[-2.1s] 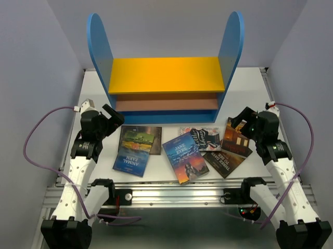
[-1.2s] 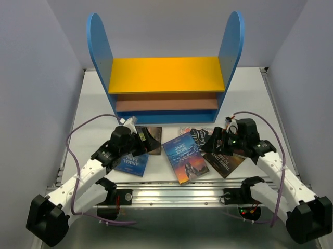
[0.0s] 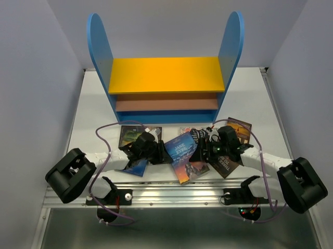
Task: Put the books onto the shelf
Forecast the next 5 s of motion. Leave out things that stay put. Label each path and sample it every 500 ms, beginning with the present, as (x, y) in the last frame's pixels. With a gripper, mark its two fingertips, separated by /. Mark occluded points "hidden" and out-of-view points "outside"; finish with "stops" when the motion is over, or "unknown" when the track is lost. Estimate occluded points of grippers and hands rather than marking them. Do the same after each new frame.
Jane Eyre book: (186, 158) (187, 157) (188, 141) (182, 116) (177, 116) (170, 109) (152, 95) (143, 73) (140, 70) (135, 70) (133, 72)
robot's left gripper: (168, 161)/(173, 160) (170, 162)/(174, 161) (166, 141)/(177, 141) (165, 136)/(176, 138) (174, 133)/(179, 135) (171, 129)/(174, 129) (159, 111)/(162, 109) (157, 88)/(160, 85) (157, 78)/(159, 74) (149, 76)/(151, 72) (149, 79)/(150, 74)
robot's right gripper: (189, 160)/(198, 161) (190, 160)/(192, 160) (191, 145)/(194, 145) (186, 122)/(188, 121) (183, 122)/(184, 121) (184, 103)/(196, 101) (192, 101)/(205, 99) (194, 103)/(207, 100) (193, 104)/(205, 101) (193, 105)/(205, 102) (191, 106)/(203, 103)

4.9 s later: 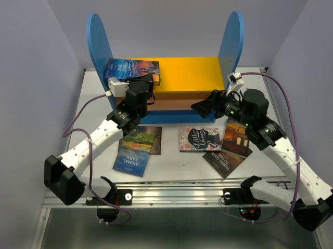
robot's left gripper: (149, 79)/(149, 74) (150, 81)/(151, 75) (151, 87)/(153, 73) (149, 92)/(155, 75) (138, 98)/(147, 85) (133, 96)/(133, 96) (123, 94)/(123, 94) (119, 93)/(119, 93) (116, 93)/(116, 93) stops
robot's right gripper: (191, 105)/(203, 102) (190, 106)/(203, 104) (190, 109)/(202, 106) (187, 112)/(200, 110) (181, 117)/(194, 111) (171, 102)/(176, 99) (166, 93)/(170, 91) (160, 91)/(164, 89) (157, 90)/(160, 88) (154, 90)/(157, 87) (155, 89)/(162, 85)

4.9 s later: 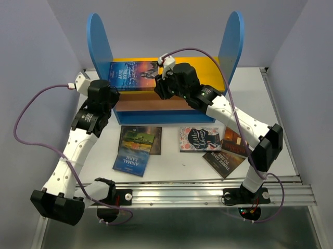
Animal Farm book: (134, 154) (134, 154) (134, 154) (134, 154) (134, 154) (134, 154) (133, 154) (131, 154) (131, 153) (140, 155) (156, 149)
robot's left gripper: (114, 92)/(114, 92) (117, 121)/(129, 110) (124, 151)/(135, 140) (128, 157)/(137, 145) (128, 156)/(138, 144) (128, 156)/(138, 144) (128, 157)/(137, 144) (128, 157)/(137, 145) (128, 157)/(137, 144) (129, 144)/(142, 136) (151, 147)/(167, 144)
robot's right gripper: (154, 90)/(158, 86) (179, 106)/(196, 98) (166, 139)/(179, 132) (147, 136)/(158, 130) (144, 138)/(153, 132) (142, 141)/(153, 136) (144, 138)/(149, 136) (142, 136)/(146, 135) (143, 134)/(143, 134) (155, 138)/(155, 138) (174, 131)/(175, 132)

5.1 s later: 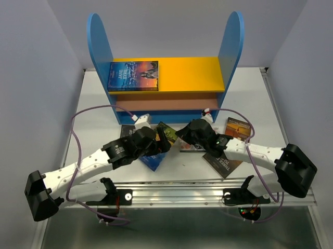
Animal Farm book: (159, 147) (165, 147) (168, 143) (169, 129) (171, 114) (177, 84) (161, 67) (146, 69) (141, 72) (135, 72) (134, 72)
robot's left gripper: (154, 148)/(170, 145) (160, 152)/(177, 157) (163, 152)/(169, 154) (165, 150)/(167, 150) (169, 133)/(170, 134) (172, 99)/(174, 101) (158, 71)/(159, 73) (144, 72)/(144, 73) (138, 75)/(138, 77) (133, 76)/(133, 77) (131, 76)/(131, 79)
robot's right gripper: (177, 132)/(178, 132) (180, 134)/(180, 134) (180, 133)/(181, 134) (175, 126)/(187, 134) (202, 110)/(213, 119) (204, 118)/(218, 126) (202, 120)/(217, 128) (200, 117)/(216, 125) stops

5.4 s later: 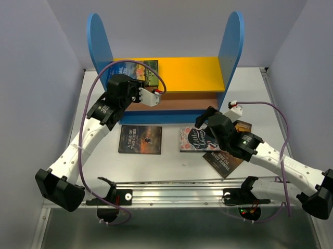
robot's left gripper: (130, 77)/(131, 85) (129, 71)/(130, 91) (130, 60)/(139, 83) (118, 54)/(141, 60) (123, 99)/(140, 92) (121, 92)/(139, 84) (117, 90)/(136, 82) (115, 88)/(133, 80) (119, 90)/(137, 82) (128, 89)/(145, 83) (139, 90)/(156, 85)
robot's right gripper: (198, 118)/(214, 126) (196, 117)/(212, 125) (188, 117)/(206, 122) (182, 119)/(200, 121) (186, 122)/(204, 122) (189, 123)/(207, 124) (190, 122)/(208, 123) stops

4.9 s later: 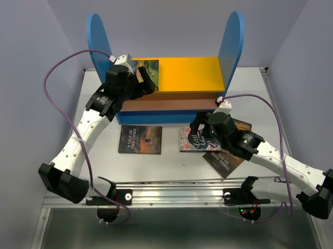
robot's left gripper: (138, 90)/(155, 85) (140, 89)/(157, 85) (148, 129)/(164, 128) (167, 138)/(181, 139) (169, 142)/(183, 142) (174, 147)/(188, 149) (178, 146)/(189, 147) (179, 146)/(188, 146) (179, 144)/(187, 145) (178, 144)/(186, 144) (170, 136)/(186, 139)
robot's right gripper: (191, 123)/(209, 125) (191, 123)/(209, 125) (192, 132)/(210, 134) (203, 130)/(220, 135) (201, 129)/(218, 134) (205, 127)/(221, 131) (204, 128)/(220, 133) (206, 131)/(222, 136) (202, 133)/(217, 137) (208, 132)/(212, 133) (204, 132)/(208, 133)

